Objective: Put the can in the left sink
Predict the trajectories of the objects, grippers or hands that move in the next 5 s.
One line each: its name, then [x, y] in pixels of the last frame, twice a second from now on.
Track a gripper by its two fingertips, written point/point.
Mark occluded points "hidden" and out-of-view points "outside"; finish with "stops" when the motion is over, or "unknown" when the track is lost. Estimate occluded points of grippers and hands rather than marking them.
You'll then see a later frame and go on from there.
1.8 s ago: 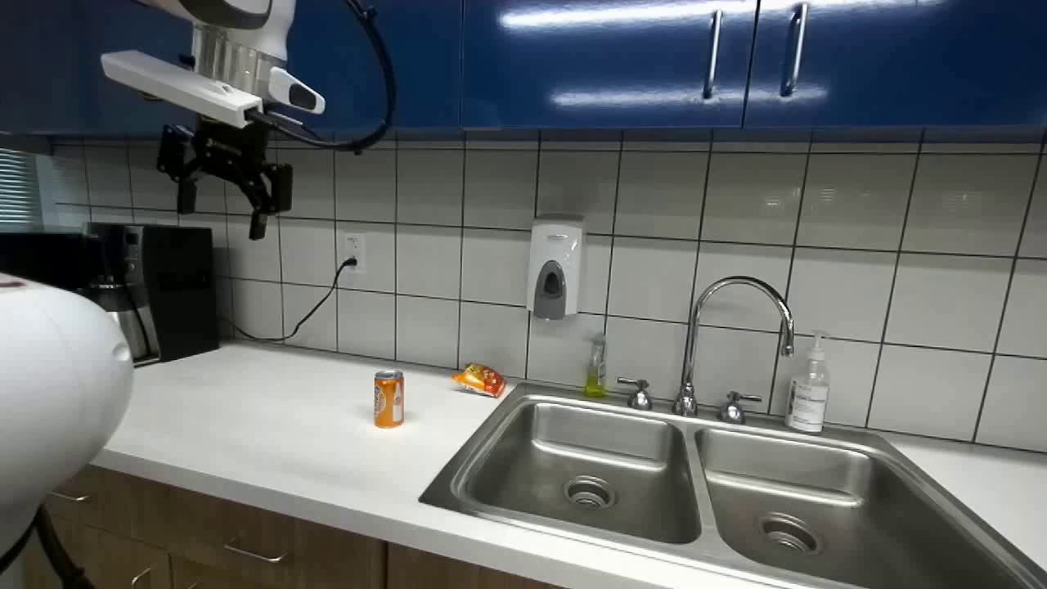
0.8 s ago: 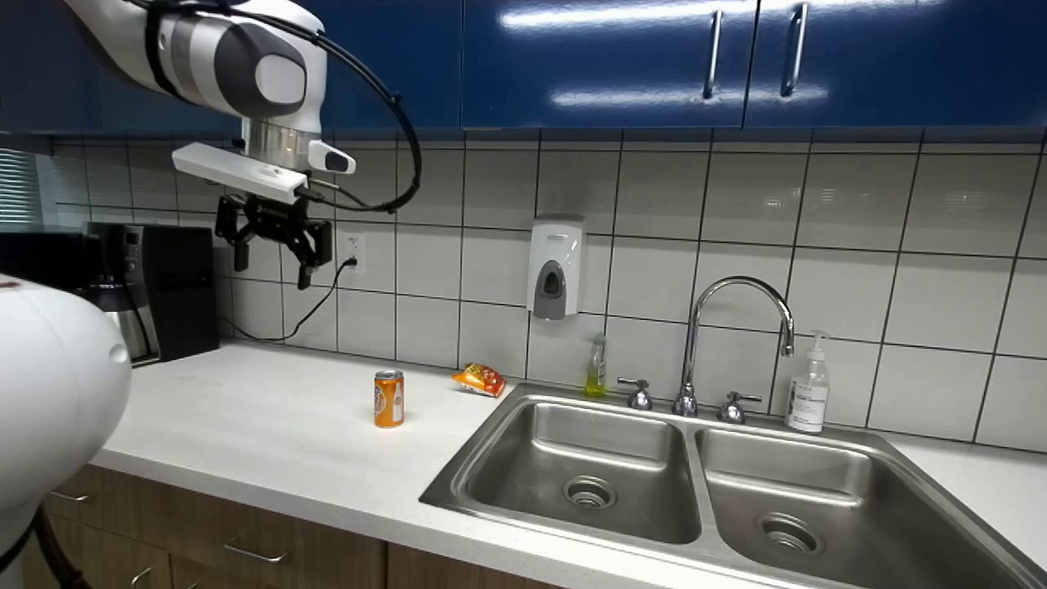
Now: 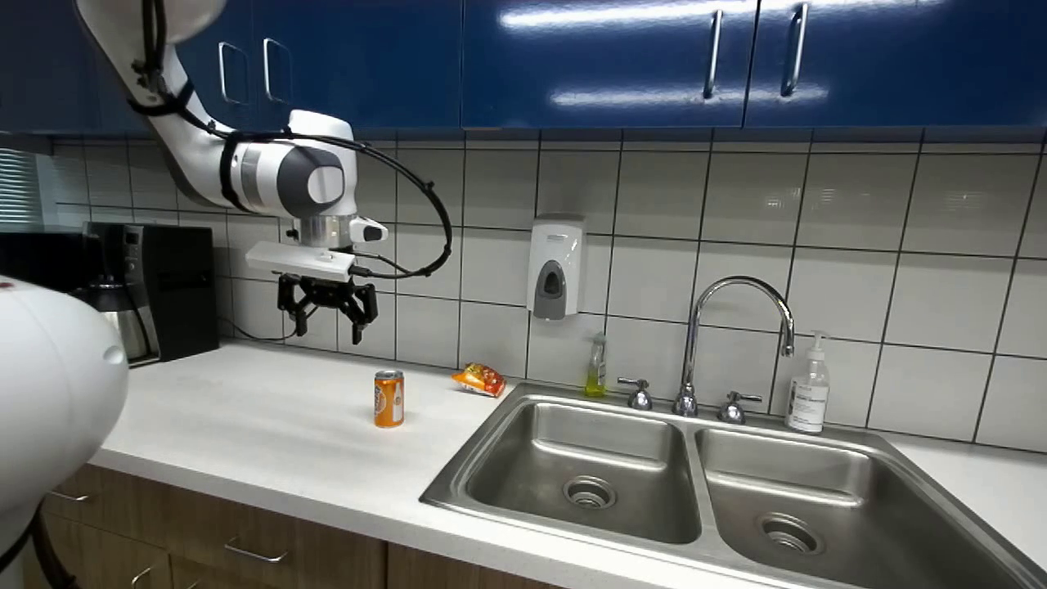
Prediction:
orange soda can: [389, 399] [389, 399] [389, 399] [389, 399] [389, 399] [389, 399] [389, 399] [389, 399] [386, 394] [377, 377] [374, 362]
gripper: [356, 340]/[304, 335] [378, 354]/[330, 351] [395, 365]/[349, 363] [401, 370]/[357, 369] [407, 373]/[363, 373] [414, 381]/[371, 382] [414, 389]/[371, 390] [406, 393]/[378, 393] [404, 392]/[376, 392] [391, 370]/[363, 369] [393, 353]/[365, 351]

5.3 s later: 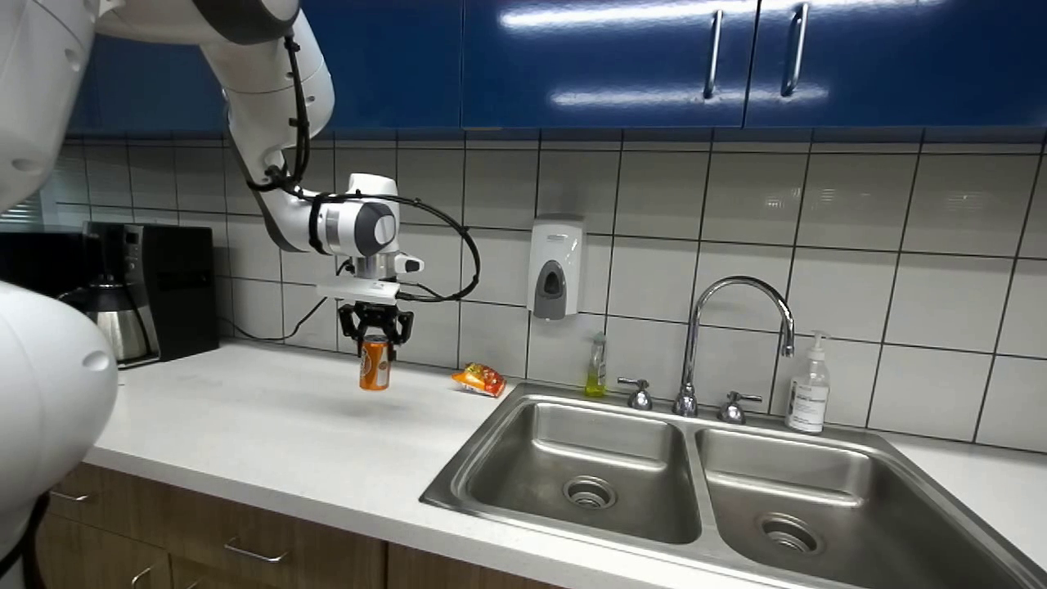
orange soda can: [375, 363] [375, 363] [379, 366] [409, 368] [446, 375] [483, 383] [523, 397] [557, 419] [565, 448] [567, 468] [569, 484]
gripper: [392, 359]/[364, 356] [392, 359]/[364, 356] [395, 362]/[367, 360] [425, 363]/[398, 361] [461, 371]/[435, 368] [499, 378]/[473, 375] [541, 393]/[515, 388] [576, 414]/[549, 408] [582, 445]/[554, 437] [585, 465]/[558, 457] [585, 480]/[559, 471]

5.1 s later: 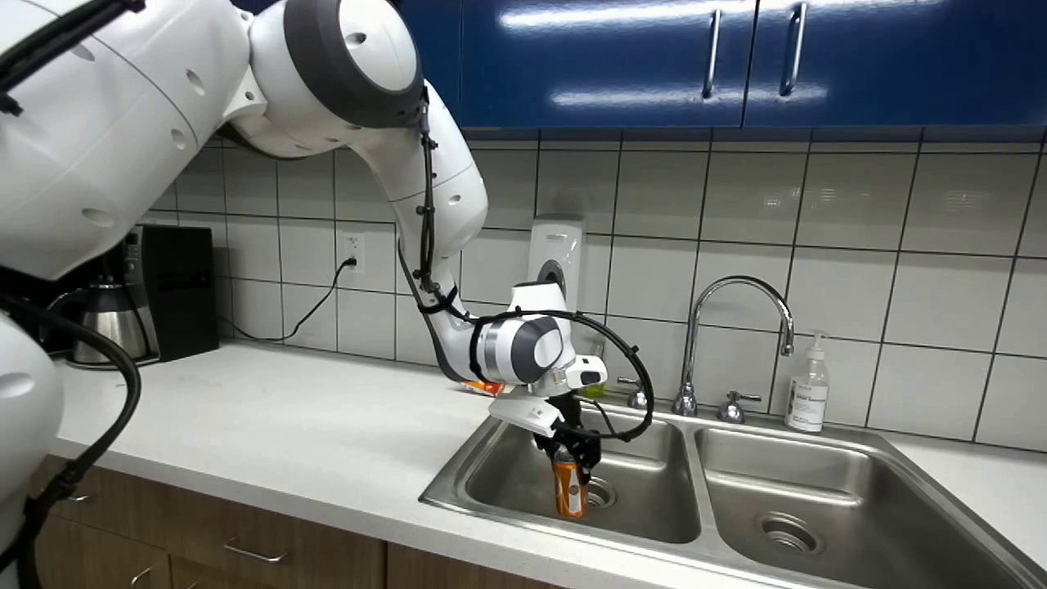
gripper: [586, 482]/[560, 473] [592, 494]/[567, 485] [593, 501]/[568, 491] [600, 498]/[565, 484] [602, 484]/[564, 470] [603, 464]/[565, 452] [601, 439]/[563, 430] [563, 421]/[525, 413] [533, 415]/[492, 406] [503, 411]/[460, 401] [471, 405]/[427, 396]

